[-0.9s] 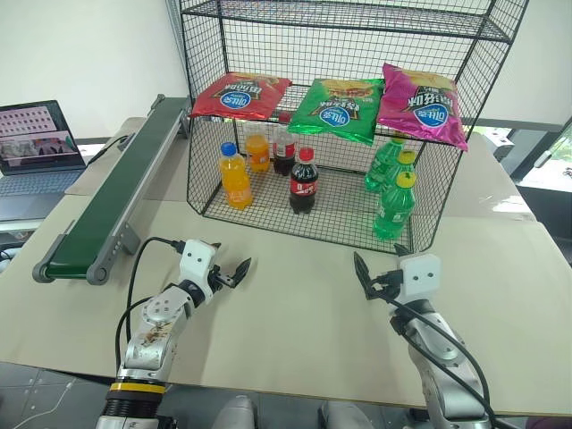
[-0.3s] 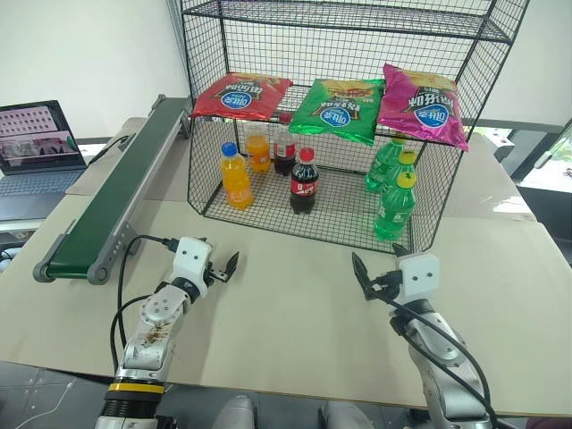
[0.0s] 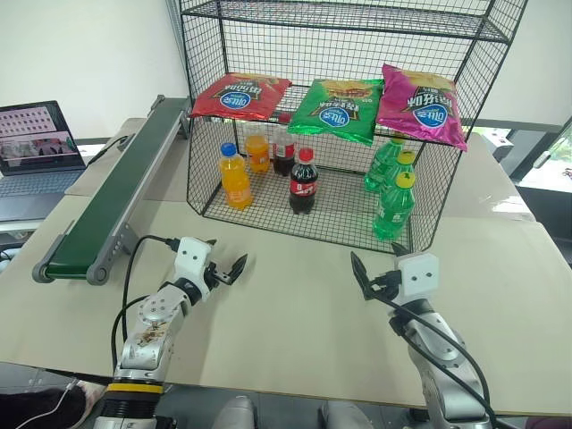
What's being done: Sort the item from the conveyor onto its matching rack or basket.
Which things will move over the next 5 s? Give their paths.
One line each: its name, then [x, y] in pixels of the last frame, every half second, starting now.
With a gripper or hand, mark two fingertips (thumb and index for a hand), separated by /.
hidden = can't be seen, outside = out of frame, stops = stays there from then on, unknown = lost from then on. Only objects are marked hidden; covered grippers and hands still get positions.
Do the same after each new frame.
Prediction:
red chip bag: [241, 96] [191, 53] [152, 60] [153, 107] [135, 135] [122, 156] [105, 180] [82, 214] [58, 253] [86, 225] [149, 149]
left gripper: [216, 240]/[247, 254] [215, 240]/[246, 254] [214, 239]/[244, 254] [213, 240]/[244, 255] [169, 250]/[200, 255] [44, 249]/[56, 258] [3, 270]/[21, 297] [13, 270]/[31, 302] [17, 271]/[26, 289] [63, 222]/[66, 229] [136, 130]/[139, 137]
right gripper: [351, 251]/[391, 242] [349, 252]/[388, 242] [346, 252]/[386, 243] [346, 253]/[385, 244] [330, 249]/[365, 230] [285, 267]/[303, 221] [270, 278]/[277, 223] [268, 283]/[273, 225] [265, 278]/[271, 219] [271, 254]/[287, 201] [283, 219]/[313, 174]
human hand: outside [146, 30]/[136, 14] [131, 54]/[138, 60] [133, 113]/[137, 123] outside outside outside outside outside outside outside

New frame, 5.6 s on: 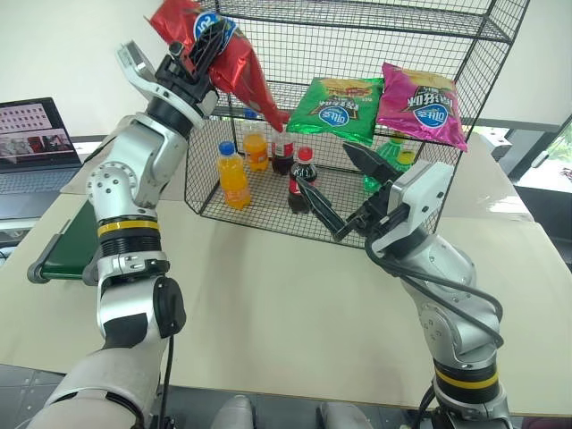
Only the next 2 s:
red chip bag: [223, 59] [241, 98] [247, 91] stops
left gripper: [223, 21]/[227, 28] [229, 97]/[231, 102] [238, 82]/[240, 88] [235, 80]/[241, 101] [220, 112]/[225, 148]
right gripper: [297, 177]/[343, 143] [305, 149]/[357, 118] [295, 139]/[349, 111] [297, 144]/[351, 115] [295, 155]/[348, 129]

